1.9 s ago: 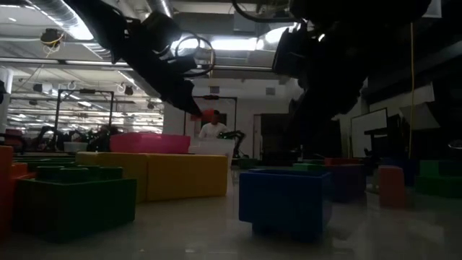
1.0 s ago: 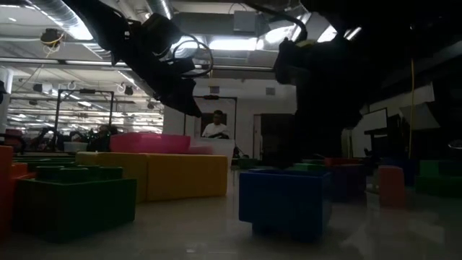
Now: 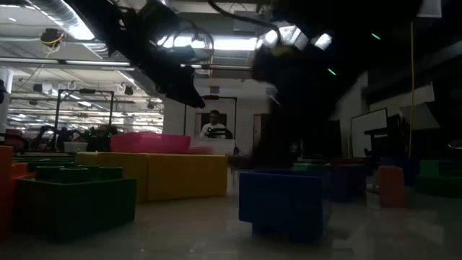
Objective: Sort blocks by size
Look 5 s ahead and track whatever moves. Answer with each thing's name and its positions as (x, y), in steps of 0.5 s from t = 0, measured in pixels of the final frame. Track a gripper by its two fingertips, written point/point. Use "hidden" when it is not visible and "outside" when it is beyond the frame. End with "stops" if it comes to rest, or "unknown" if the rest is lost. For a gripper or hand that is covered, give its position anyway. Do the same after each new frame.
dark flat block: (245, 162) (204, 103) hidden hidden hidden hidden hidden hidden hidden hidden hidden
olive green block: hidden hidden hidden hidden hidden hidden (198, 142) (202, 132) (204, 126) hidden hidden
robot's left gripper: (198, 106)/(203, 107) (164, 97)/(166, 93) (160, 99)/(159, 94) (175, 124)/(170, 125) (178, 155)/(170, 160) (175, 166)/(167, 171) (202, 142)/(199, 144) (215, 125)/(217, 128) (200, 128)/(205, 131) (199, 128)/(206, 132) (196, 131)/(203, 134)
robot's right gripper: (245, 155)/(248, 155) (207, 94)/(211, 91) (202, 98)/(206, 99) (204, 94)/(210, 95) (237, 76)/(240, 78) (279, 79)/(277, 84) (313, 71)/(306, 81) (362, 106)/(352, 110) (348, 134)/(340, 136) (338, 132)/(336, 138) (331, 133)/(330, 140)

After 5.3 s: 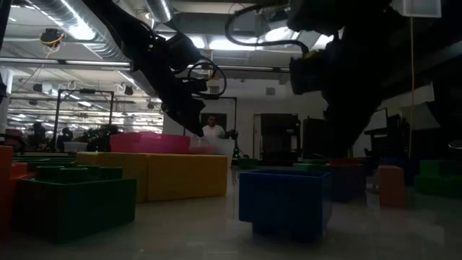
small red block: (345, 167) (345, 164) (347, 163) (346, 163) (339, 167) (339, 167) (337, 167) (335, 167) (335, 168) (288, 140) (230, 105)
robot's left gripper: (195, 132)/(201, 136) (194, 133)/(200, 137) (194, 133)/(200, 137) (194, 133)/(200, 137) (194, 133)/(200, 137) (194, 133)/(200, 137) (194, 133)/(200, 137) (194, 133)/(200, 137) (194, 133)/(200, 137) (195, 133)/(200, 136) (168, 108)/(172, 109)
robot's right gripper: (337, 152)/(336, 157) (342, 163)/(340, 169) (350, 165)/(345, 170) (340, 159)/(337, 164) (334, 151)/(332, 155) (334, 150)/(332, 154) (332, 151)/(330, 154) (336, 154)/(334, 153) (342, 169)/(339, 165) (335, 173)/(331, 171) (230, 111)/(231, 111)

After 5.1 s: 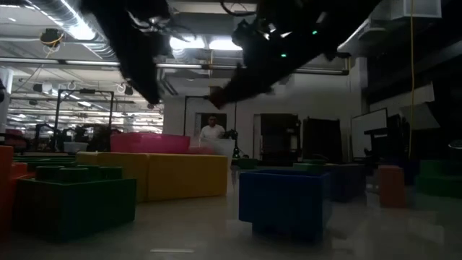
small red block: (218, 97) (167, 100) hidden hidden hidden hidden hidden hidden hidden hidden hidden
robot's left gripper: (155, 104)/(158, 104) (122, 89)/(124, 82) (110, 82)/(106, 68) (109, 99)/(87, 83) (92, 139)/(83, 129) (74, 171)/(70, 163) (76, 171)/(75, 160) (72, 172)/(79, 158) (73, 171)/(80, 156) (77, 171)/(86, 156) (90, 185)/(103, 175)
robot's right gripper: (213, 96)/(215, 97) (159, 93)/(165, 94) (158, 101)/(168, 104) (237, 73)/(235, 79) (263, 66)/(259, 75) (286, 59)/(275, 70) (301, 66)/(288, 73) (318, 67)/(303, 71) (316, 15)/(310, 23) (327, 65)/(320, 68) (331, 116)/(321, 121)

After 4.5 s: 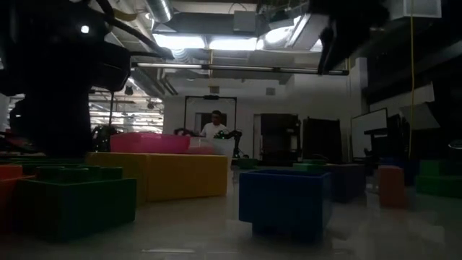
robot's left gripper: (77, 171)/(86, 156) (90, 185)/(103, 175) (131, 168)/(136, 165) (195, 107)/(199, 103) (198, 109)/(202, 107) (194, 122)/(199, 121) (194, 121)/(202, 120) (193, 122)/(202, 120) (181, 132)/(189, 135) (176, 133)/(182, 137) (166, 128)/(173, 129)
robot's right gripper: (327, 65)/(320, 68) (331, 116)/(321, 121) (332, 119)/(318, 127) (335, 113)/(318, 124) (311, 124)/(316, 126) (310, 139)/(324, 142) (302, 138)/(318, 140) (303, 150)/(320, 151) (304, 157)/(321, 158) stops

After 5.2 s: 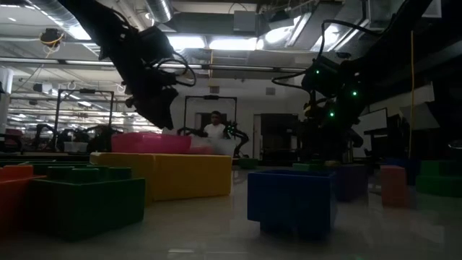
teal green block: (313, 164) (313, 164) (311, 163) (267, 127) (227, 115) (219, 142) (220, 147) stops
robot's left gripper: (163, 127)/(171, 129) (168, 128)/(176, 127) (173, 127)/(180, 126) (178, 125)/(184, 123) (180, 123)/(185, 121) (181, 122)/(184, 120) (181, 123)/(184, 121) (182, 122)/(183, 121) (186, 127)/(187, 127) (191, 140)/(191, 144) (191, 155)/(191, 162)
robot's right gripper: (303, 158)/(320, 159) (306, 158)/(321, 158) (303, 157)/(311, 158) (257, 108)/(265, 113) (220, 105)/(227, 110) (210, 105)/(217, 110) (210, 104)/(217, 109) (210, 104)/(217, 109) (206, 101)/(220, 110) (217, 80)/(229, 87) (237, 75)/(248, 81)

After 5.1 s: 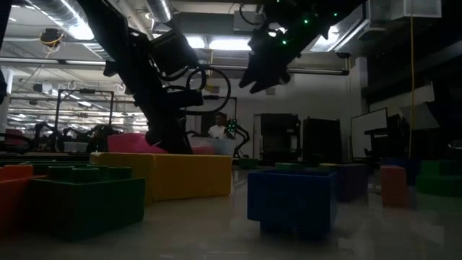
small dark block: hidden hidden (187, 129) (160, 97) hidden hidden hidden hidden hidden hidden hidden
long dark purple block: hidden hidden hidden hidden hidden hidden hidden (189, 145) (189, 121) (204, 138) hidden
robot's left gripper: (191, 155)/(190, 162) (191, 159)/(190, 163) (191, 123)/(192, 123) (154, 99)/(157, 99) (145, 122)/(149, 125) (152, 122)/(156, 125) (152, 126)/(156, 123) (128, 126)/(127, 122) (101, 122)/(96, 114) (82, 117)/(74, 106) (18, 85)/outside
robot's right gripper: (242, 81)/(252, 87) (251, 91)/(258, 99) (231, 122)/(228, 122) (212, 158)/(207, 150) (210, 157)/(203, 147) (211, 168)/(204, 159) (218, 172)/(216, 171) (190, 142)/(191, 141) (198, 117)/(200, 114) (206, 121)/(208, 117) (216, 109)/(217, 105)

